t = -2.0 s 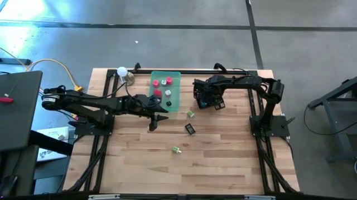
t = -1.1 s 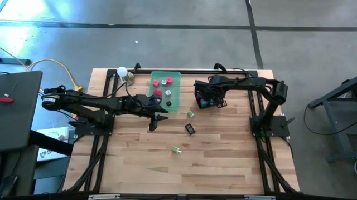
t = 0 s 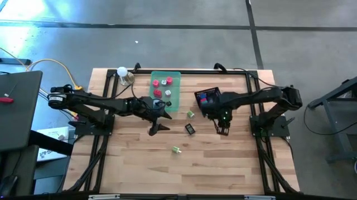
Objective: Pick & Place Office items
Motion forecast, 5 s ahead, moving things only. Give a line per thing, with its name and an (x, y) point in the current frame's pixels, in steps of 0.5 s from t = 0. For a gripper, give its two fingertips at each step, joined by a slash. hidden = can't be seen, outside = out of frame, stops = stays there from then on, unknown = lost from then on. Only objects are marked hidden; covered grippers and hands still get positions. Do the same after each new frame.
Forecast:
robot's left gripper: (172, 119)/(170, 129) (172, 133)/(169, 145) (174, 144)/(171, 156) (179, 149)/(175, 160) (180, 149)/(177, 159) (181, 147)/(177, 157) (180, 146)/(176, 155) (179, 147)/(175, 155) (179, 149)/(177, 155) (182, 150)/(181, 155) (182, 130)/(182, 136)
robot's right gripper: (225, 124)/(226, 121) (226, 132)/(227, 128) (220, 141)/(221, 137) (221, 151)/(222, 148) (222, 165)/(223, 161) (222, 167)/(222, 163) stops

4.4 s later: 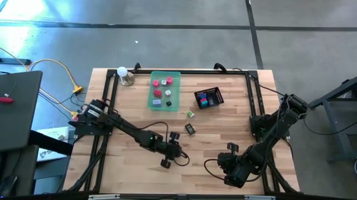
light green plug adapter: hidden hidden (168, 109) (161, 100) (164, 101) stops
robot's left gripper: (181, 150)/(180, 155) (182, 136)/(182, 141) (174, 115)/(176, 119) (162, 97)/(165, 100) (164, 101)/(167, 104) stops

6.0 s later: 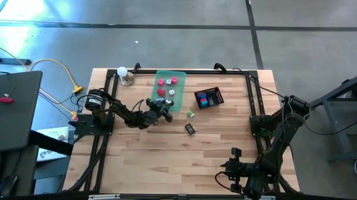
light green plug adapter: (168, 102) (168, 102) (170, 103) (175, 105) stops
robot's left gripper: (167, 100)/(171, 103) (167, 101)/(171, 103) (168, 102)/(172, 105) (168, 100)/(174, 105) (172, 109)/(177, 117) (177, 133)/(177, 143) (177, 140)/(176, 149) (173, 150)/(171, 160) (169, 160)/(166, 170) stops
robot's right gripper: (221, 171)/(221, 167) (220, 171)/(221, 167) (221, 171)/(221, 167) (220, 171)/(221, 167) (221, 171)/(221, 167) (220, 171)/(221, 167) (210, 162)/(211, 158) (199, 152)/(204, 143) (189, 139)/(196, 131) (188, 134)/(194, 127) (187, 134)/(194, 127)

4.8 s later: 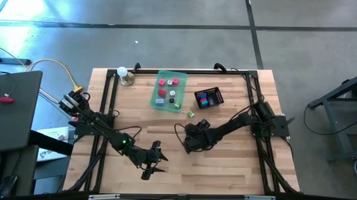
robot's right gripper: (187, 134)/(194, 127) (188, 134)/(193, 129) (193, 136)/(196, 132) (219, 124)/(222, 120) (224, 110)/(225, 105) (219, 100)/(218, 96) (217, 103)/(216, 99) (217, 103)/(216, 96) (219, 103)/(218, 96) (221, 100)/(222, 92) (222, 123)/(225, 115)

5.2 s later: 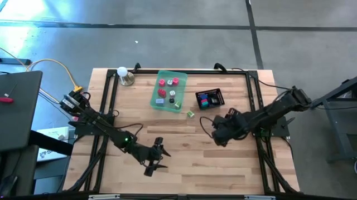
robot's left gripper: (171, 157)/(168, 167) (174, 150)/(171, 161) (174, 150)/(171, 161) (173, 152)/(170, 163) stops
robot's right gripper: (220, 128)/(224, 121) (207, 139)/(212, 128) (197, 126)/(203, 117) (189, 123)/(193, 114) (189, 119)/(193, 111) (189, 119)/(193, 110) (190, 118)/(193, 111) (189, 116)/(191, 112) (188, 118)/(190, 114) stops

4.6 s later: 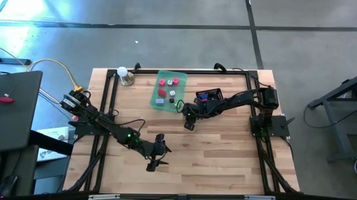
robot's left gripper: (172, 152)/(169, 164) (172, 153)/(169, 164) (172, 153)/(169, 165) (176, 145)/(173, 157) (183, 154)/(179, 161) (183, 155)/(179, 159) (184, 154)/(181, 158) (185, 153)/(181, 157) (185, 153)/(181, 157) (185, 152)/(182, 156) (184, 155)/(182, 158)
robot's right gripper: (189, 119)/(190, 115) (189, 120)/(190, 117) (194, 130)/(195, 126) (192, 152)/(192, 147) (188, 160)/(188, 156) (185, 157)/(185, 153) stops

